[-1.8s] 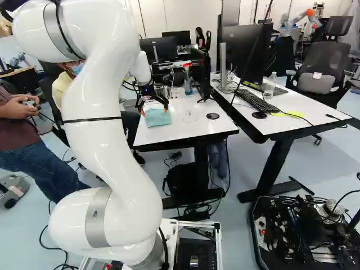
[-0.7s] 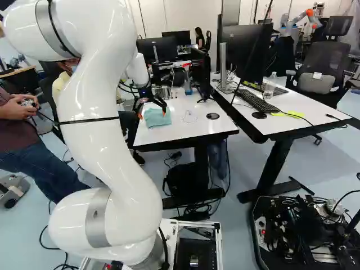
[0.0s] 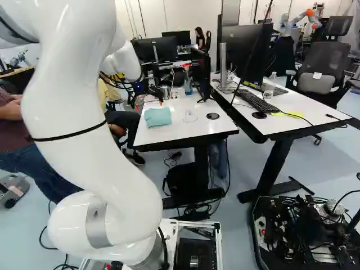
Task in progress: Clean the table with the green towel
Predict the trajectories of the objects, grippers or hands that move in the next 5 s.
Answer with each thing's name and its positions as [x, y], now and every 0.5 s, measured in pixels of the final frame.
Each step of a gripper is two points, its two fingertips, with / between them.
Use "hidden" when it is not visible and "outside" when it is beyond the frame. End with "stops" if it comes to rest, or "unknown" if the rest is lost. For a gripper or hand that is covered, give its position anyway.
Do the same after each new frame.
robot's right gripper: [142, 111]/[163, 106] [140, 103]/[162, 99] [139, 107]/[161, 108] [144, 111]/[165, 114] [144, 114]/[164, 117] [146, 114]/[165, 117] [149, 113]/[168, 116] [153, 116]/[172, 115] [151, 123]/[170, 117] [150, 119]/[168, 113] [153, 110]/[171, 105]

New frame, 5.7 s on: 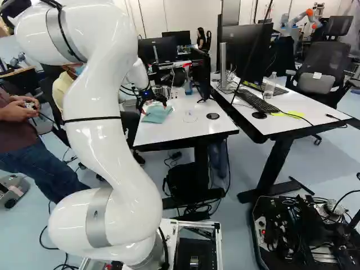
robot's right gripper: [148, 114]/[167, 109] [140, 115]/[160, 115] [140, 109]/[160, 110] [140, 105]/[161, 105] [142, 116]/[163, 117] [145, 111]/[165, 112] [146, 111]/[165, 112] [149, 107]/[168, 108] [152, 108]/[172, 110] [151, 108]/[171, 109] [151, 103]/[171, 104]

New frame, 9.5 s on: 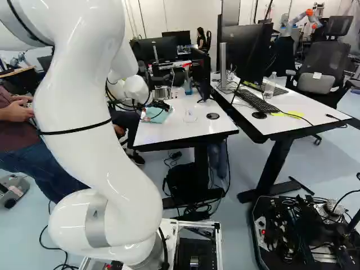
robot's right gripper: [149, 111]/[168, 112] [144, 108]/[164, 108] [145, 113]/[164, 116] [147, 112]/[165, 115] [147, 111]/[165, 113] [145, 100]/[164, 103] [146, 92]/[166, 94] [150, 97]/[171, 99] [147, 115]/[168, 116] [143, 120]/[163, 120] [145, 106]/[165, 106]

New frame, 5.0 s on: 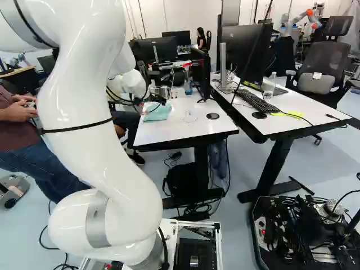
robot's right gripper: [145, 106]/[165, 106] [142, 101]/[162, 100] [139, 101]/[160, 100] [147, 110]/[168, 109] [151, 118]/[173, 120] [146, 118]/[168, 118] [145, 116]/[166, 114] [145, 113]/[165, 109] [146, 108]/[164, 104] [146, 107]/[164, 103] [149, 110]/[167, 107]

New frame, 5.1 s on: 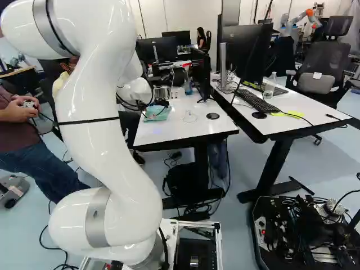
robot's right gripper: [149, 111]/[168, 108] [144, 116]/[164, 115] [139, 116]/[160, 112] [143, 114]/[163, 105] [149, 112]/[166, 99] [152, 116]/[165, 99] [146, 125]/[162, 108] [134, 133]/[154, 118] [124, 128]/[146, 119] [128, 116]/[150, 112] [138, 109]/[158, 106]

